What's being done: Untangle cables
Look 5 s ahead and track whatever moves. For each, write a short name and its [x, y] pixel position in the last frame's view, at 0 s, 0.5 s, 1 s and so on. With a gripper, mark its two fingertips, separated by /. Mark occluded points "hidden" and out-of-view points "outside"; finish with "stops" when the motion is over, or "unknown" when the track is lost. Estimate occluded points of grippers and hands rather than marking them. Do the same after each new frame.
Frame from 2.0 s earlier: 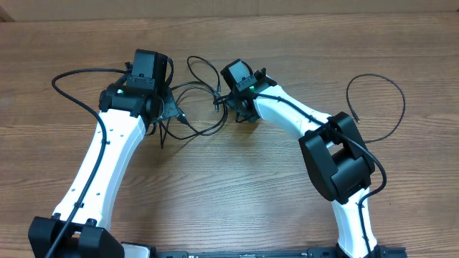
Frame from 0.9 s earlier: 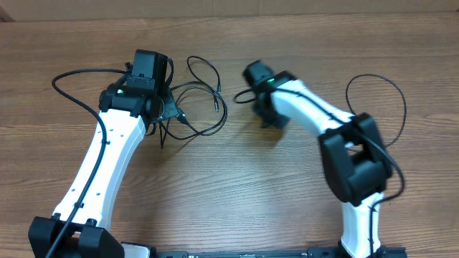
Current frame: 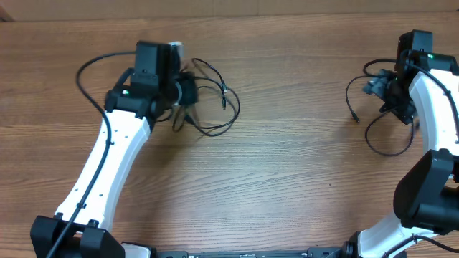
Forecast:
black cable with large USB plug: [209, 109] [264, 108] [266, 108] [266, 108] [266, 108] [301, 104] [344, 95] [334, 85] [333, 85] [334, 87] [346, 93]
black cable with slim silver plugs: [207, 96] [261, 93] [263, 95] [263, 95] [263, 95] [278, 102] [294, 106] [294, 106] [296, 107] [294, 109] [278, 114]
robot's left gripper: [191, 86]/[191, 86] [241, 81]/[248, 83] [197, 96]/[208, 97] [190, 99]/[200, 100] [190, 99]/[200, 100] [190, 99]/[200, 100] [190, 98]/[201, 99] [212, 103]/[227, 103] [245, 130]/[262, 124] [263, 132]/[263, 132] [157, 96]/[157, 96]
robot's right gripper: [373, 94]/[400, 115] [315, 93]/[346, 102] [291, 101]/[322, 106] [268, 100]/[295, 117] [287, 109]/[287, 109] [381, 20]/[381, 20] outside [369, 9]/[369, 9] [366, 9]/[366, 9] [369, 13]/[369, 13] [431, 22]/[431, 22]

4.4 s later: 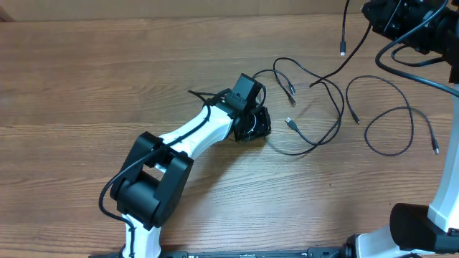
black cable with large USB plug: [332, 86] [343, 92] [355, 98] [366, 104] [344, 111] stops
black cable with slim silver plugs: [298, 108] [282, 113] [266, 118] [250, 123] [254, 124] stops
robot's left gripper: [267, 132]/[270, 130] [181, 103]/[181, 103] [135, 94]/[135, 94] [187, 97]/[187, 97] [197, 103]/[197, 103] stops
robot's right gripper: [366, 10]/[366, 10] [412, 21]/[412, 21] outside outside outside [378, 77]/[407, 96] [340, 94]/[368, 107] [340, 111]/[361, 119] [343, 122]/[366, 134] [344, 120]/[360, 130] [345, 121]/[357, 130]

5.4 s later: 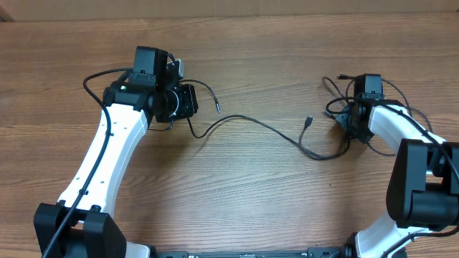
black cable with large USB plug: [340, 113] [337, 105] [341, 116] [346, 120] [346, 120] [345, 120] [356, 113] [402, 86] [408, 94] [434, 97] [420, 98]
black cable with slim silver plugs: [254, 124] [250, 118] [227, 129] [228, 129] [228, 129] [229, 129] [234, 126] [249, 114] [237, 118] [219, 121] [227, 115]
robot's left gripper: [196, 106]/[196, 106] [187, 109]/[187, 109] [140, 108]/[140, 108] [146, 108]/[146, 108] [147, 108]/[147, 108] [149, 108]/[149, 108] [149, 107]/[149, 107] [147, 106]/[147, 106] [120, 112]/[120, 112] [120, 111]/[121, 111] [214, 83]/[214, 83]
robot's right gripper: [351, 127]/[352, 127] [363, 109]/[363, 109] [445, 78]/[445, 78] [384, 104]/[395, 112] [345, 130]/[356, 137] [344, 138]/[349, 142] [371, 111]/[371, 111] outside outside outside [434, 74]/[450, 94]

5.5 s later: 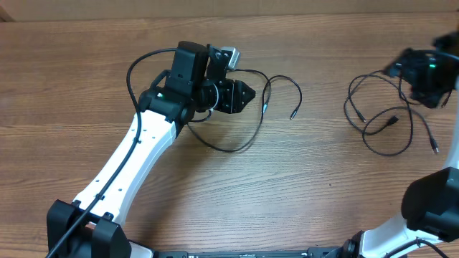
black cable with slim silver plugs: [241, 106] [237, 104] [237, 104] [237, 104] [245, 102] [287, 93] [391, 77] [406, 91] [396, 107] [396, 111] [397, 111]
robot's left gripper: [240, 91]/[254, 93] [179, 95]/[193, 92] [160, 104]/[175, 99] [160, 107]/[174, 101] [162, 107]/[176, 101] [162, 107]/[176, 101] [162, 106]/[175, 101] [161, 105]/[176, 100] [161, 95]/[179, 90] [155, 124]/[191, 122] [139, 159]/[177, 153]
robot's right gripper: [384, 72]/[411, 93] [305, 77]/[335, 85] [251, 95]/[280, 96] [242, 100]/[265, 104] [254, 100]/[254, 100] [311, 66]/[311, 66] [426, 60]/[426, 60] [434, 56]/outside [392, 61]/[421, 84] [296, 87]/[330, 84] [297, 110]/[332, 112]

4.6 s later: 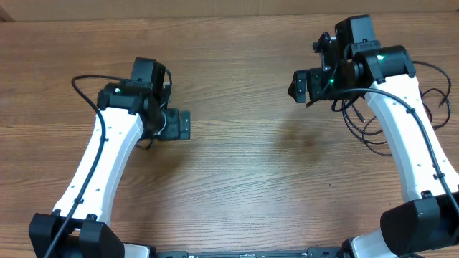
robot's left gripper: [149, 136]/[186, 133] [139, 156]/[177, 150] [125, 159]/[166, 154] [122, 163]/[164, 159] [123, 171]/[164, 166] stops
robot's right gripper: [293, 93]/[327, 91] [298, 112]/[334, 114] [323, 126]/[362, 128] [324, 137]/[364, 139] [328, 131]/[368, 132] [341, 128]/[383, 127] [343, 136]/[385, 133] [335, 142]/[373, 141] stops

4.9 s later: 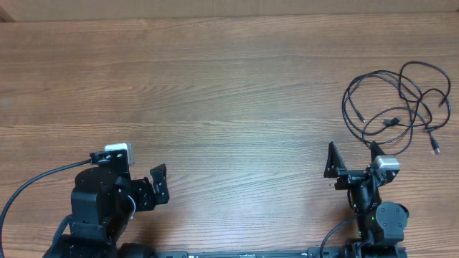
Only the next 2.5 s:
robot's left gripper: [123, 171]/[164, 167] [118, 164]/[158, 159] [124, 149]/[162, 149] [119, 144]/[160, 145] [126, 151]/[165, 152] [126, 151]/[165, 152]

